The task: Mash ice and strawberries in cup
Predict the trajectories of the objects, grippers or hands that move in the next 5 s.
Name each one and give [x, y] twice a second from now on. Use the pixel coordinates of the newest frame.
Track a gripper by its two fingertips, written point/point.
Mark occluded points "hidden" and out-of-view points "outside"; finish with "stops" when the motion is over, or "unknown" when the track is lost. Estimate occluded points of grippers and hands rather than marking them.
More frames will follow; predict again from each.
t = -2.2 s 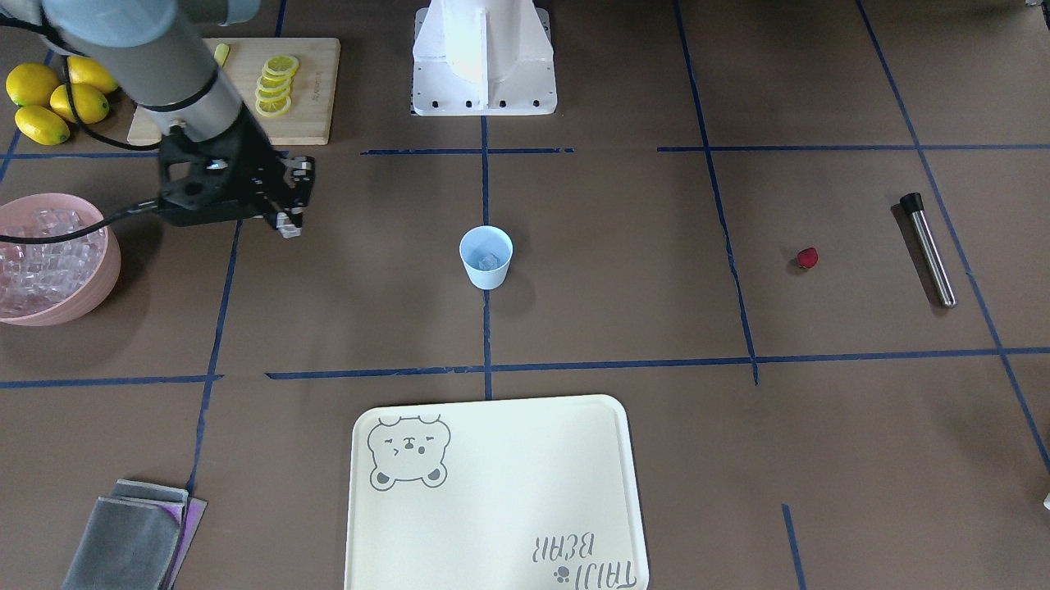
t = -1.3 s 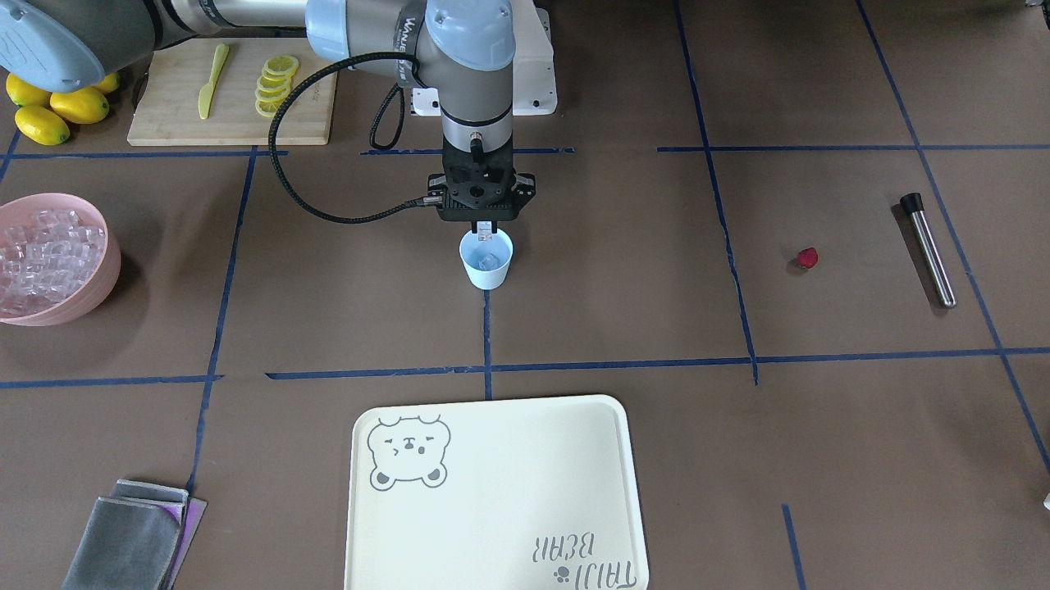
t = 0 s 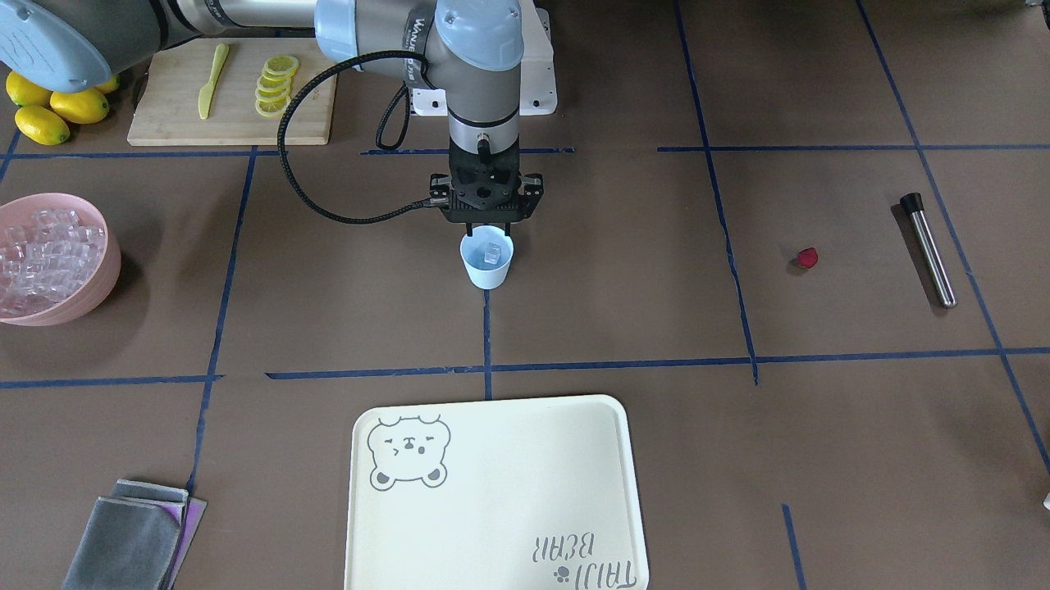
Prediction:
red strawberry: [807, 257] [807, 257] [807, 257] [807, 257] [807, 257] [807, 257] [807, 257] [808, 256] [809, 249] [785, 239] [693, 222]
robot's left gripper: outside outside/[1041, 219] [994, 237]/[936, 240] [879, 233]/[825, 240] [832, 238]/[782, 247] [826, 254]/[777, 262] [827, 255]/[782, 263] [823, 257]/[789, 263] [816, 260]/[800, 263] [808, 235]/[790, 239] [698, 224]/[678, 229]
robot's right gripper: [504, 231]/[472, 231] [515, 226]/[457, 228] [476, 241]/[408, 243] [371, 258]/[298, 266] [299, 255]/[222, 267] [287, 250]/[210, 262] [286, 247]/[209, 260] [287, 247]/[209, 259] [287, 247]/[210, 259] [269, 242]/[191, 254] [163, 247]/[79, 260]

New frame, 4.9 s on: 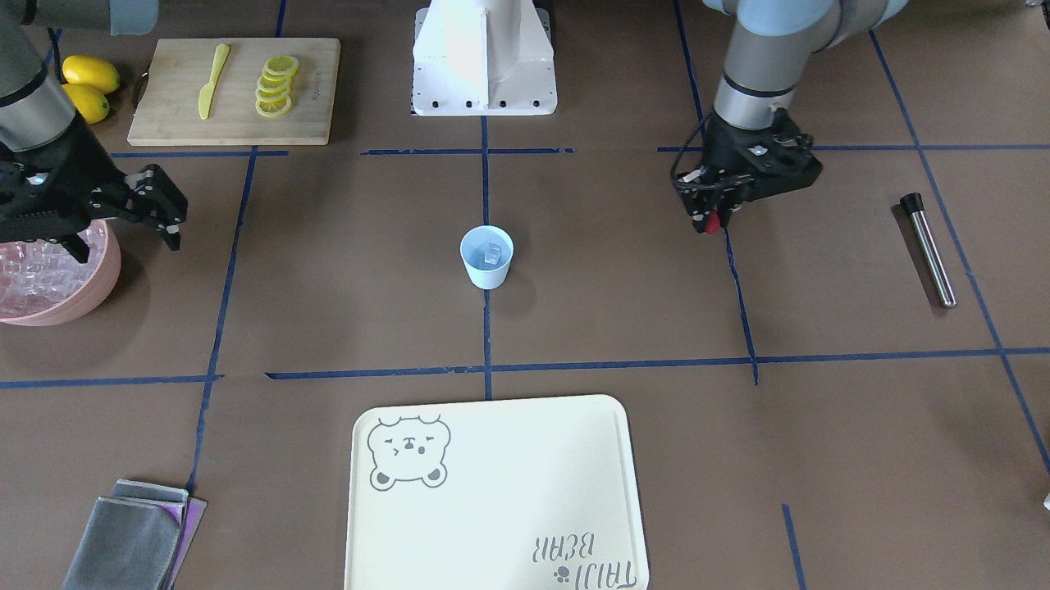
red strawberry: [712, 223] [600, 218] [541, 227] [519, 244] [497, 262] stops
robot's left gripper: [723, 226]/[704, 231] [580, 219]/[560, 224] [513, 222]/[493, 228] [500, 239]/[481, 245] [505, 241]/[479, 248] [524, 230]/[464, 243] [640, 241]/[577, 248] [802, 246]/[734, 247] [972, 228]/[903, 224] [1005, 243]/[942, 241] [1004, 265]/[950, 269]
robot's right gripper: [185, 247]/[102, 258] [75, 244]/outside outside outside outside outside outside outside outside stops

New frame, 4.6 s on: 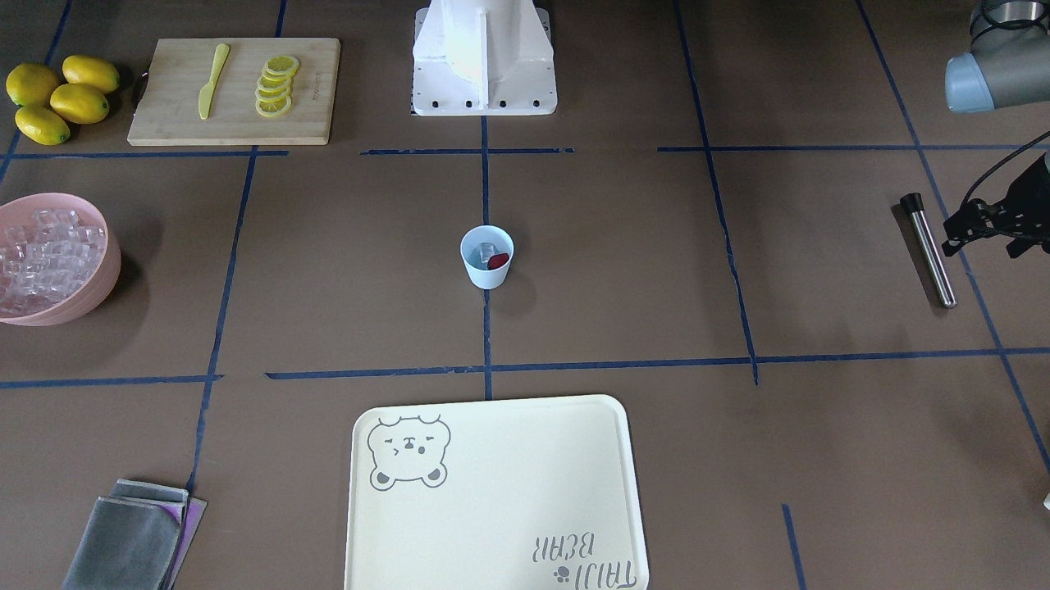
steel muddler with black tip: [929, 249] [929, 249] [929, 249] [929, 249] [929, 249] [929, 248] [930, 247] [930, 246] [903, 234] [876, 222] [848, 210]
robot's left gripper: [1006, 252]/[946, 251] [1003, 267]/[951, 272] [976, 271]/[926, 275] [959, 271]/[910, 275] [961, 269]/[912, 274] [961, 269]/[914, 274] [945, 274]/[922, 276] [944, 273]/[928, 274] [951, 263]/[933, 259] [926, 262]/[903, 257] [881, 227]/[856, 220]

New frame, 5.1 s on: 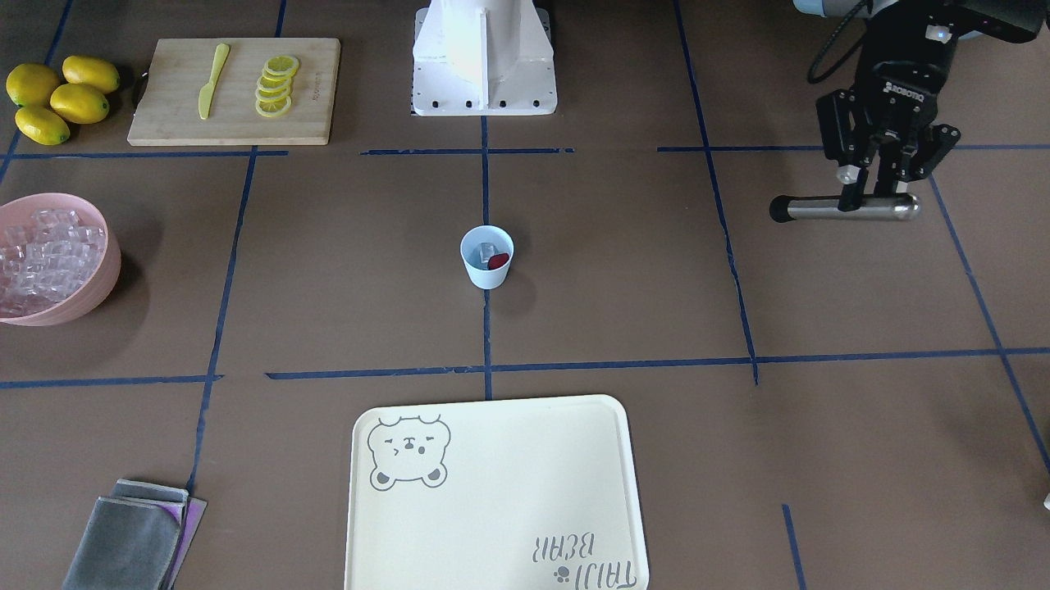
steel muddler with black tip: [845, 208] [702, 157] [596, 129] [572, 154] [548, 179] [532, 196] [523, 204] [515, 212] [510, 222] [507, 233] [503, 237]
robot's left gripper: [874, 222]/[848, 214] [701, 148]/[677, 136] [618, 138]/[595, 128] [585, 167]/[562, 158] [557, 185]/[534, 177] [546, 208]/[522, 199] [538, 215]/[514, 206] [522, 214]/[500, 203] [527, 231]/[505, 221] [516, 239]/[494, 229] [514, 244]/[493, 235]

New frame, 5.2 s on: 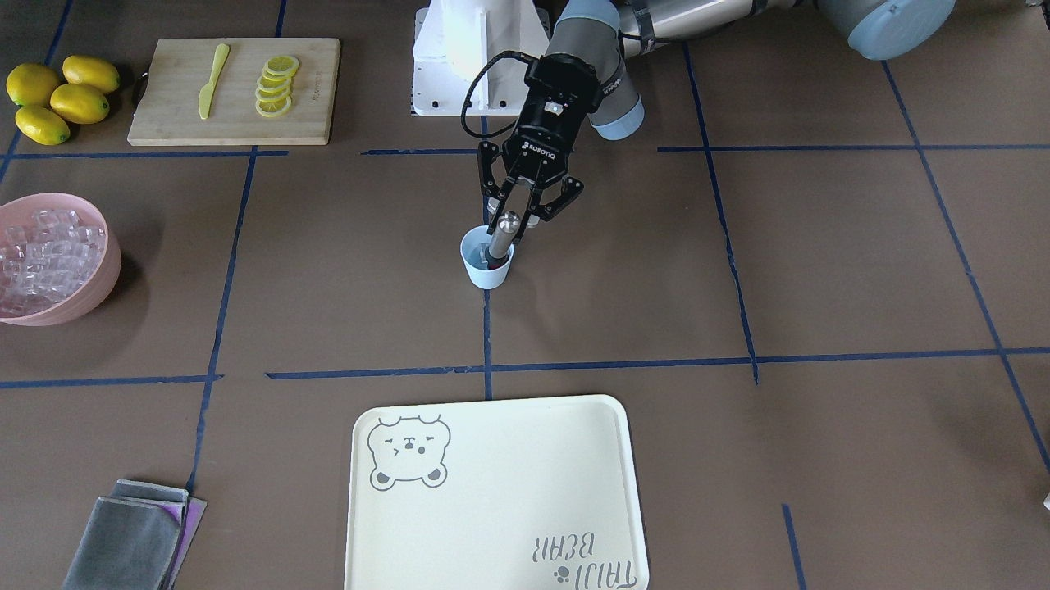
steel muddler with black tip: [502, 239] [493, 237] [489, 238] [490, 242] [490, 245] [488, 235] [486, 225] [485, 207] [491, 167] [515, 133] [617, 168]
robot's left gripper: [512, 243]/[491, 235] [504, 237]/[483, 229] [496, 244]/[476, 236] [498, 248]/[477, 240] [500, 251]/[479, 243] [501, 253]/[481, 246] [498, 247]/[478, 239] [497, 208]/[475, 198] [506, 155]/[483, 140] [556, 138]/[533, 120] [649, 182]/[629, 166]

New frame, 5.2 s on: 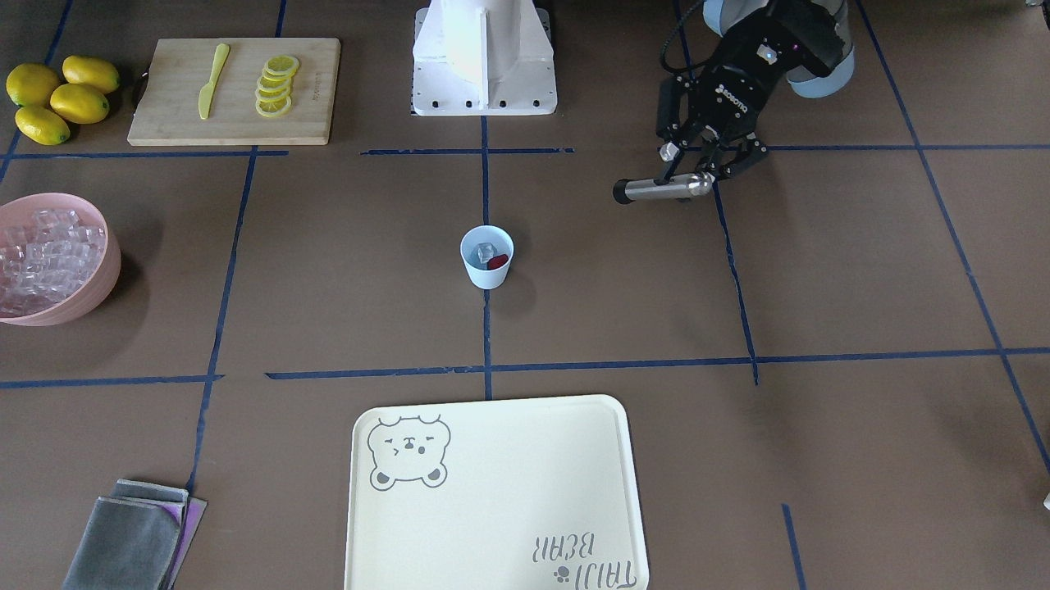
steel muddler with black tip: [663, 188] [737, 183] [811, 178] [876, 174] [902, 178] [915, 197] [929, 216] [943, 236] [940, 242] [936, 248] [934, 252]
robot's left gripper: [680, 202]/[660, 187] [762, 231]/[745, 221] [867, 218]/[852, 212] [906, 195]/[894, 193] [922, 211]/[909, 211] [940, 225]/[925, 224] [947, 245]/[931, 245] [957, 262]/[940, 262] [958, 267]/[942, 267] [978, 269]/[937, 269] [991, 258]/[934, 258]

